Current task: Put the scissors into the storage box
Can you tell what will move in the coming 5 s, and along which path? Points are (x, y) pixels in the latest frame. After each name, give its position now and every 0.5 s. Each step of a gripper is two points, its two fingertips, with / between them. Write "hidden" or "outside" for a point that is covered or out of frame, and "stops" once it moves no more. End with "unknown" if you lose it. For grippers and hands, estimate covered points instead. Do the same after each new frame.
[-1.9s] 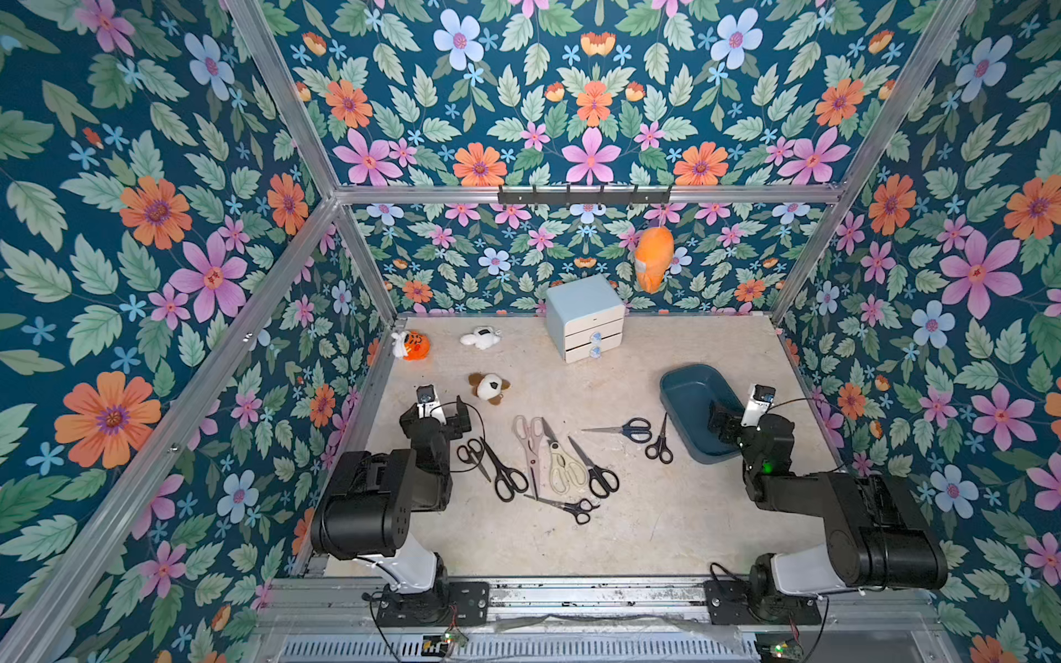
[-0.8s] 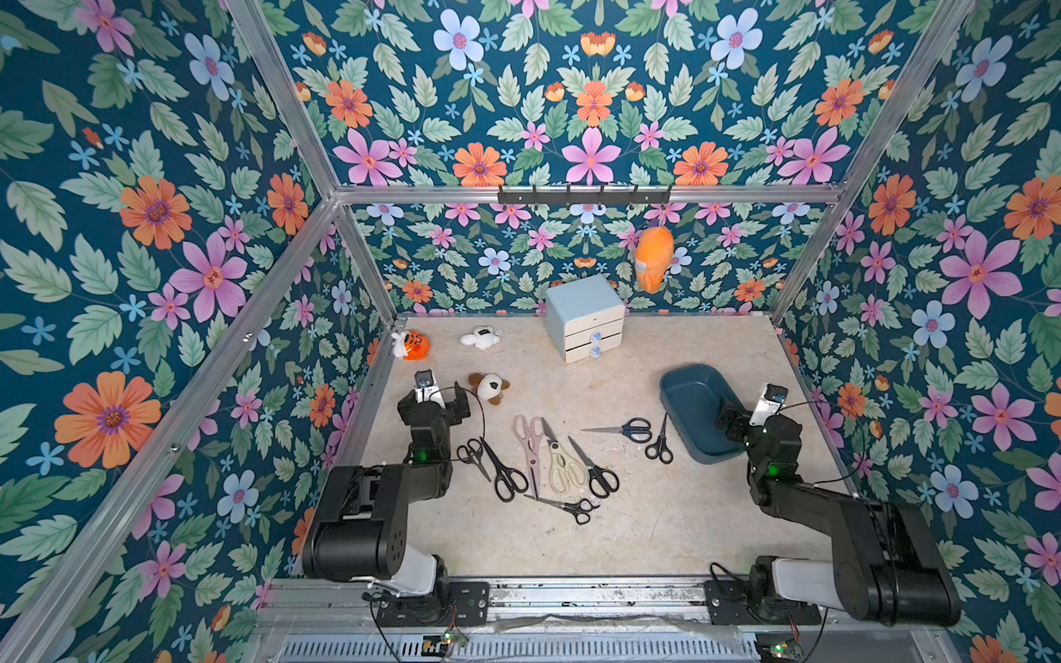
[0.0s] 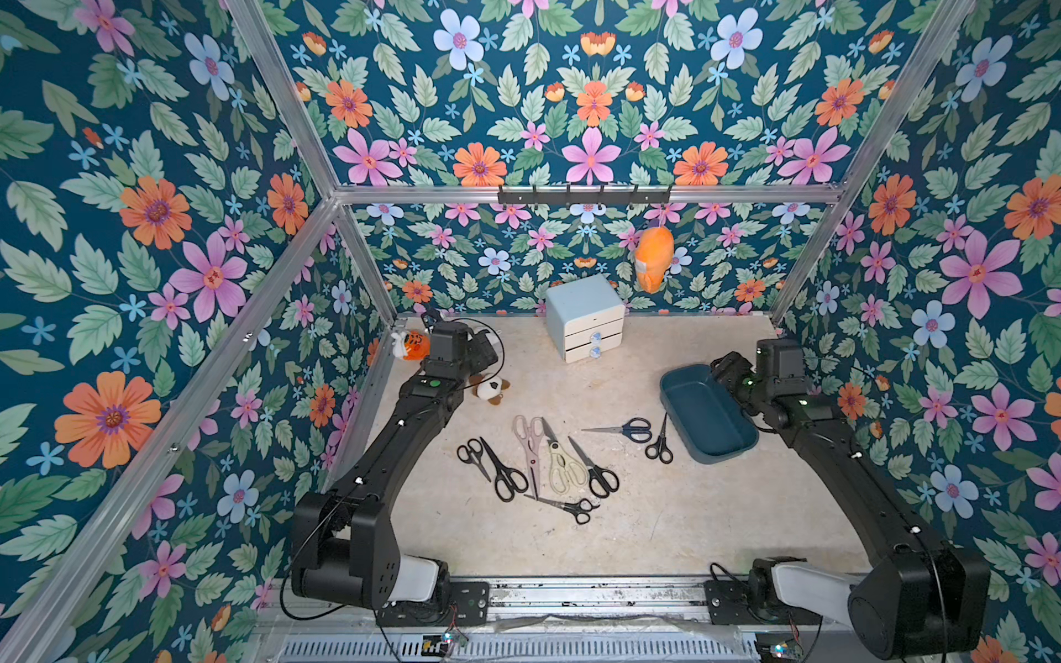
small black scissors: (660, 443) (660, 443) (660, 443) (660, 443) (660, 443) (660, 443) (660, 443) hidden hidden (708, 423) (701, 424)
left gripper: (453, 350)/(482, 335) (471, 408)/(499, 398) (474, 438)/(502, 429) (472, 444)/(501, 435) (472, 441)/(501, 432) (470, 449)/(497, 441) (470, 453)/(495, 444) (474, 445)/(501, 437) stops
right gripper: (716, 368)/(734, 391) (647, 413)/(666, 421) (632, 436)/(655, 443) (636, 436)/(661, 443) (639, 437)/(664, 444) (648, 442)/(666, 445) (656, 445)/(664, 447) (659, 443)/(668, 445) (693, 422)/(702, 424) (704, 422)/(712, 424) (696, 427)/(705, 429)

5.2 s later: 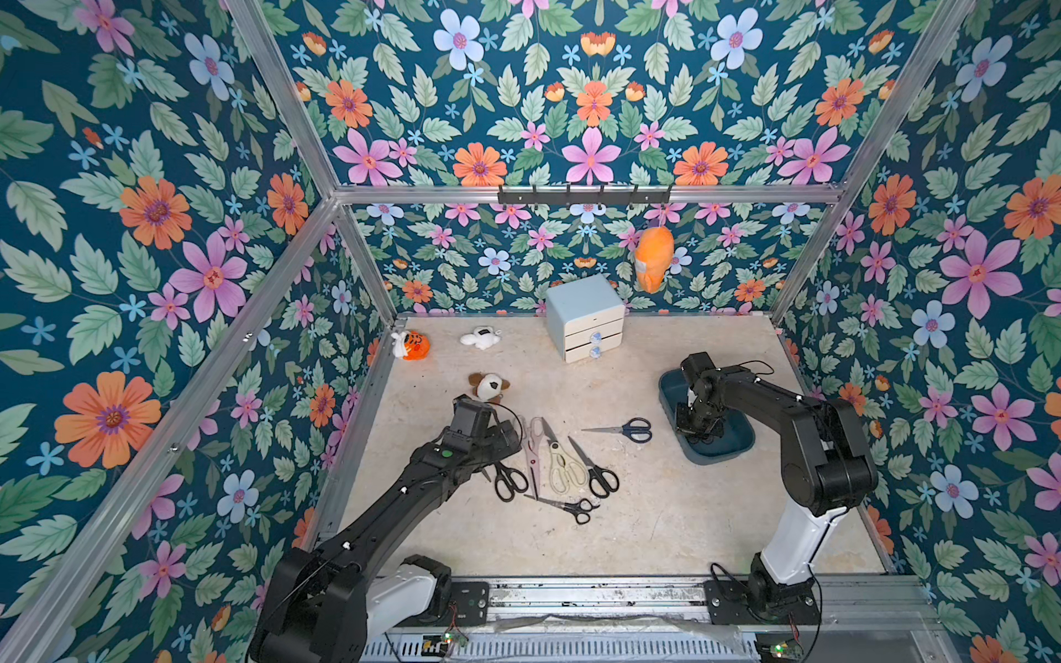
blue-handled scissors: (625, 429) (625, 429) (625, 429) (625, 429) (625, 429) (627, 429) (630, 427) (633, 425) (631, 416) (648, 396) (701, 399)
left gripper: (477, 452)/(504, 444) (476, 455)/(503, 447) (483, 447)/(512, 439) (487, 446)/(515, 437) (485, 445)/(513, 436) (483, 445)/(512, 437) (482, 446)/(510, 438) (481, 448)/(509, 439) (482, 447)/(510, 439) (489, 442)/(518, 433) (492, 437)/(520, 428)
right gripper: (693, 428)/(701, 429) (683, 421)/(704, 426) (668, 411)/(690, 416) (628, 424)/(650, 428) (628, 430)/(649, 432) (630, 434)/(647, 435) (633, 436)/(645, 435) (635, 437)/(643, 435) (635, 430)/(643, 429) (651, 415)/(659, 414) (698, 412)/(706, 412)

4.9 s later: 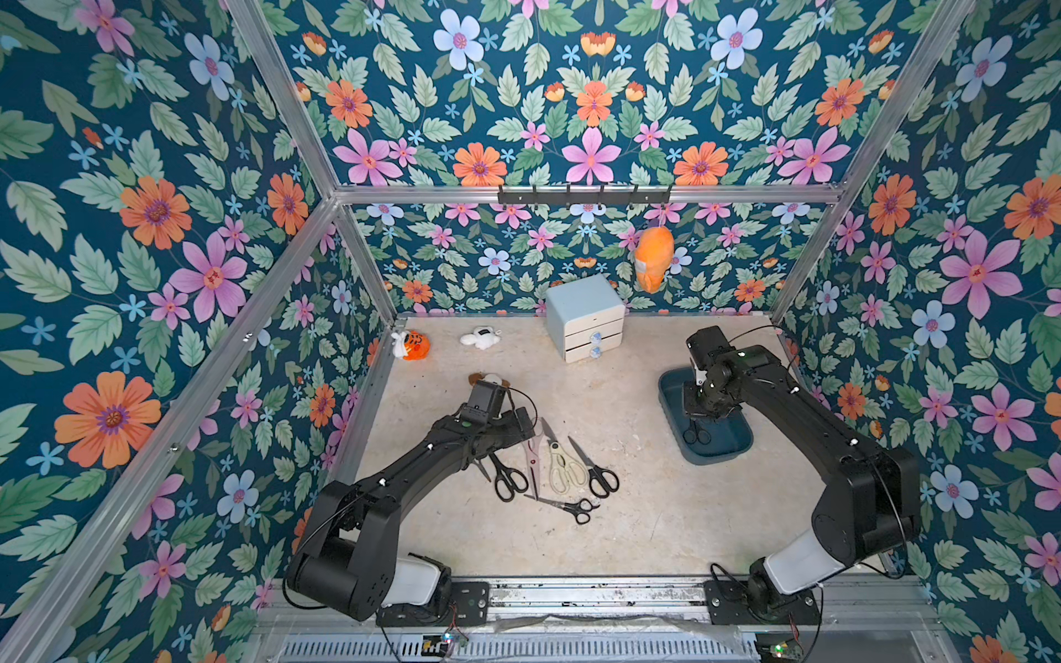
blue-handled scissors: (701, 396) (701, 414) (696, 419) (696, 423) (696, 423) hidden (696, 423) (696, 423) (696, 423) (696, 423) hidden
black-handled scissors with silver blades: (595, 471) (595, 471) (595, 471) (595, 471) (595, 471) (595, 471) (595, 471) (595, 471) (595, 471) (596, 465) (602, 444)
left gripper: (492, 436)/(521, 428) (487, 441)/(516, 433) (477, 444)/(506, 436) (478, 446)/(506, 437) (484, 441)/(513, 433) (489, 448)/(517, 440) (484, 453)/(512, 444) stops
right gripper: (698, 409)/(706, 409) (698, 426)/(706, 426) (691, 428)/(701, 429) (684, 422)/(704, 425) (665, 412)/(687, 415) (622, 444)/(643, 447) (600, 468)/(621, 468) (599, 474)/(617, 471) (601, 478)/(615, 475) (602, 478)/(611, 476) (607, 460)/(616, 458)

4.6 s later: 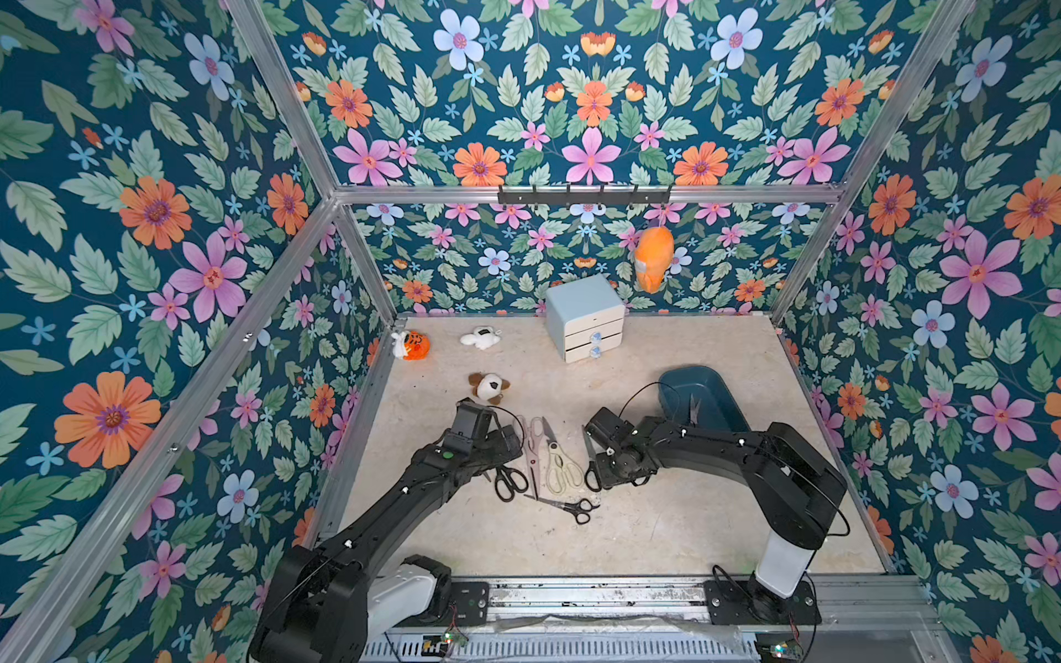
black-handled scissors with silver blades: (597, 464) (603, 439) (613, 414) (666, 402) (698, 418) stops
left gripper: (479, 456)/(507, 448) (483, 452)/(511, 444) (487, 448)/(515, 440) (497, 432)/(525, 424) (502, 425)/(530, 416) (498, 429)/(527, 420) (493, 438)/(521, 429) (488, 450)/(516, 442) (482, 463)/(510, 455) stops
right gripper: (602, 477)/(610, 476) (609, 455)/(617, 453) (619, 432)/(628, 431) (673, 418)/(681, 418) (705, 430)/(713, 430) (704, 433)/(714, 433) (696, 424)/(716, 428) (644, 436)/(665, 439) (592, 448)/(614, 450) (561, 462)/(583, 460) (566, 472)/(584, 471)

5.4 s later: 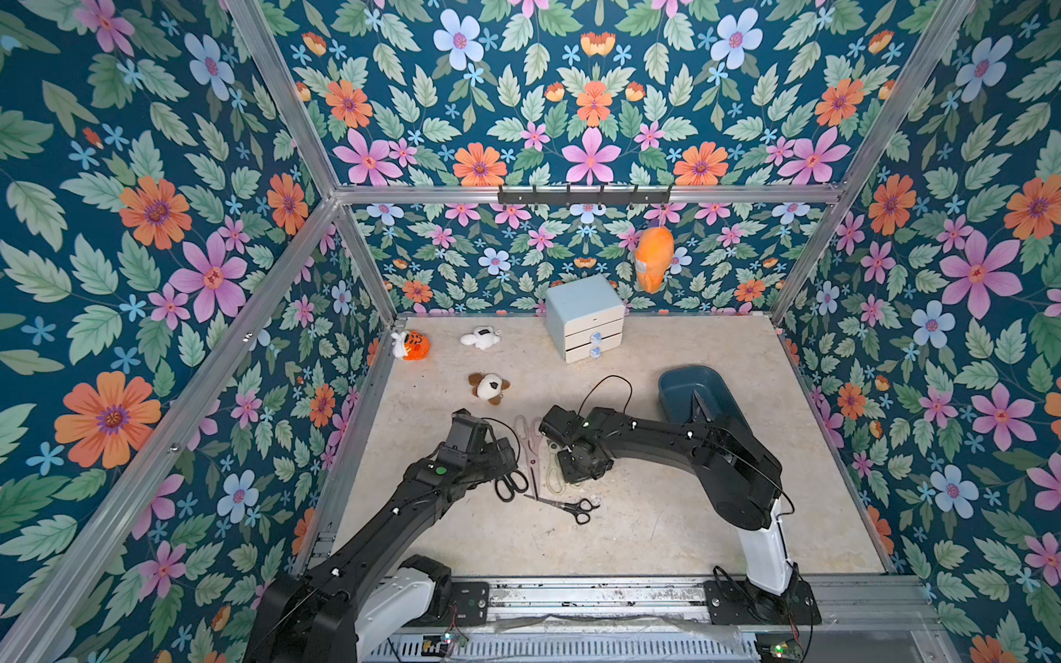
cream-handled scissors: (560, 459) (558, 456) (570, 443) (622, 414) (689, 405) (700, 409) (697, 412) (696, 421) stops
left gripper: (474, 467)/(502, 459) (475, 469)/(503, 460) (481, 464)/(509, 455) (493, 448)/(521, 439) (496, 440)/(524, 431) (494, 439)/(522, 431) (488, 444)/(516, 435) (487, 446)/(516, 438) (487, 447)/(516, 439) (486, 452)/(514, 443) (481, 460)/(509, 452)
right gripper: (567, 472)/(579, 471) (566, 471)/(574, 470) (578, 461)/(586, 459) (630, 435)/(638, 435) (696, 423)/(704, 425) (708, 423)/(717, 424) (705, 427)/(713, 429) (702, 430)/(719, 432) (704, 415)/(723, 419) (676, 424)/(696, 428) (620, 454)/(639, 457)

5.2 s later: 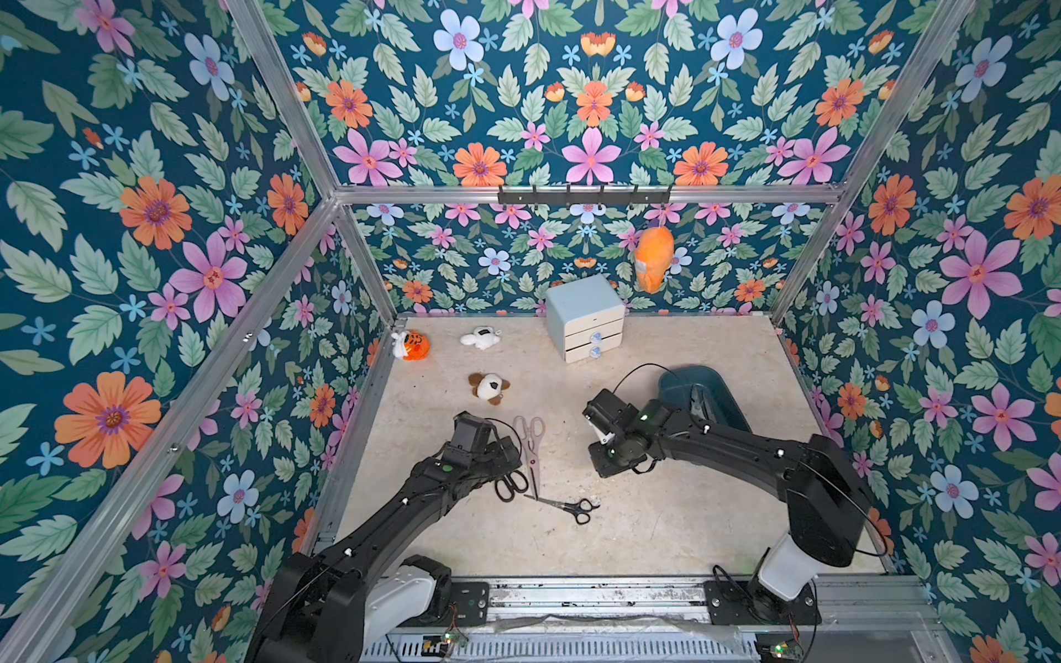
thin black barber scissors: (567, 507) (567, 507) (567, 507) (567, 507) (567, 507) (572, 509) (601, 502) (631, 475) (664, 434) (694, 424) (696, 424)
right gripper: (597, 466)/(615, 469) (572, 489)/(589, 498) (574, 499)/(589, 509) (575, 502)/(586, 509) (579, 504)/(584, 509) (585, 509)/(590, 514) (614, 509)/(619, 514) (643, 486)/(649, 490) (672, 446)/(679, 448) (699, 433)/(708, 435) (701, 431)/(711, 434)

